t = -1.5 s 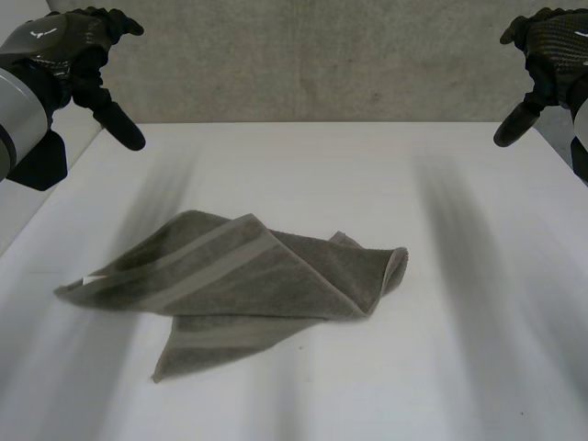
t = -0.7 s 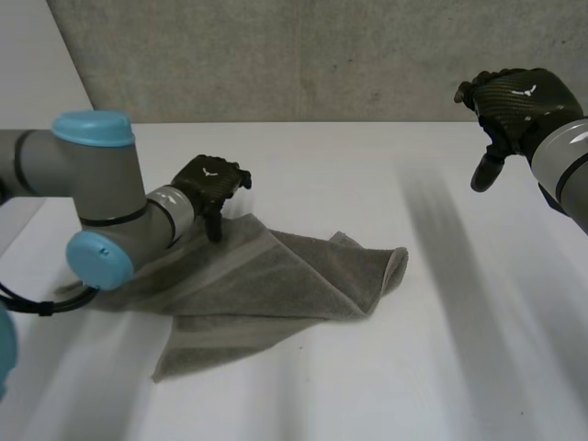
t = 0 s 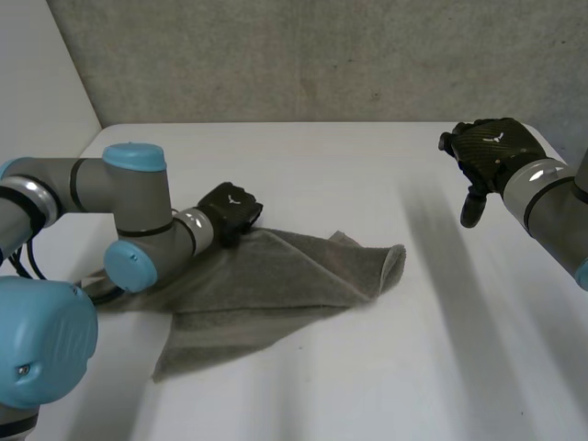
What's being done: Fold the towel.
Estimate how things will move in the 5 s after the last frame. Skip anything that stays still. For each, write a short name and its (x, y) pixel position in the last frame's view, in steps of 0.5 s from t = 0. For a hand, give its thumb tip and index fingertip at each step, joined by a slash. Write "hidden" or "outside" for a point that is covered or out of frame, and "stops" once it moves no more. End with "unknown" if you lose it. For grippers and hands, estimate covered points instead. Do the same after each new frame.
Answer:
gray-brown towel: (243, 285) (200, 256) (157, 227) (172, 186) (275, 129) (329, 272) (336, 277) (343, 281) (333, 239) (272, 78) (300, 183)
left hand: (235, 242)/(249, 226) outside outside outside (96, 68)/(107, 50) (184, 233)/(195, 220) (169, 224)/(181, 212) (155, 214)/(167, 203) (143, 207)/(155, 197) outside outside
right hand: (468, 223)/(442, 147) (396, 273)/(367, 196) (323, 323)/(291, 245) (327, 277)/(301, 212) (444, 87)/(437, 54) (452, 322)/(414, 287) (468, 324)/(432, 292) (484, 327)/(450, 297) (496, 329)/(464, 301) outside outside

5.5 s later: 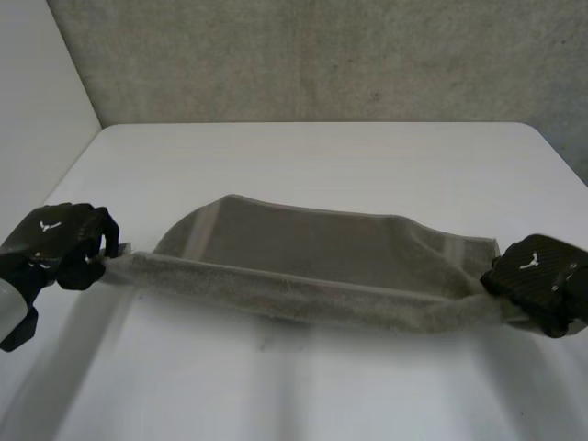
gray-brown towel: (325, 269) (322, 219) (295, 39) (302, 140) (308, 221) (307, 224) (303, 230) (307, 237) (328, 246) (330, 243) (332, 241)
left hand: (100, 267)/(111, 255) (137, 267)/(148, 255) outside outside (122, 225)/(134, 217) (117, 222)/(128, 214) (109, 220)/(121, 213) (110, 234)/(122, 225) (111, 268)/(125, 250) (131, 253)/(148, 214) (150, 238)/(172, 177)
right hand: (526, 314)/(486, 286) (511, 298)/(476, 277) outside outside (460, 284)/(438, 223) (449, 289)/(430, 246) (450, 286)/(435, 268) (480, 284)/(457, 268) (559, 279)/(541, 256) (535, 245)/(518, 207) (510, 211)/(495, 157)

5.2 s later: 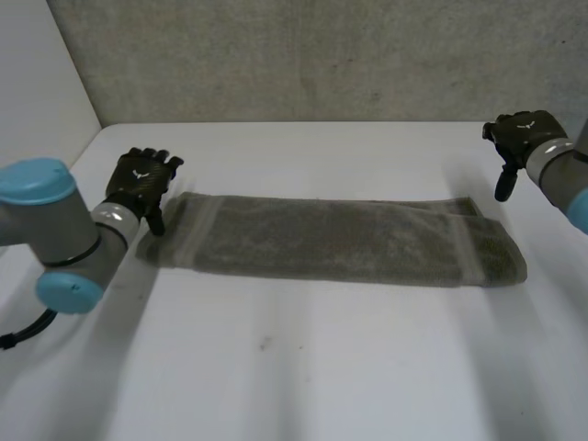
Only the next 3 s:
left hand: (158, 232)/(181, 163) (153, 248)/(170, 167) (150, 255)/(163, 169) (148, 255)/(160, 169) (145, 255)/(157, 169) (145, 255)/(156, 167) (148, 257)/(162, 170)
right hand: (501, 198)/(486, 137) (496, 253)/(480, 214) (439, 274)/(421, 245) (346, 271)/(327, 247) (253, 268)/(233, 248) (312, 246)/(278, 196) (418, 272)/(400, 241)

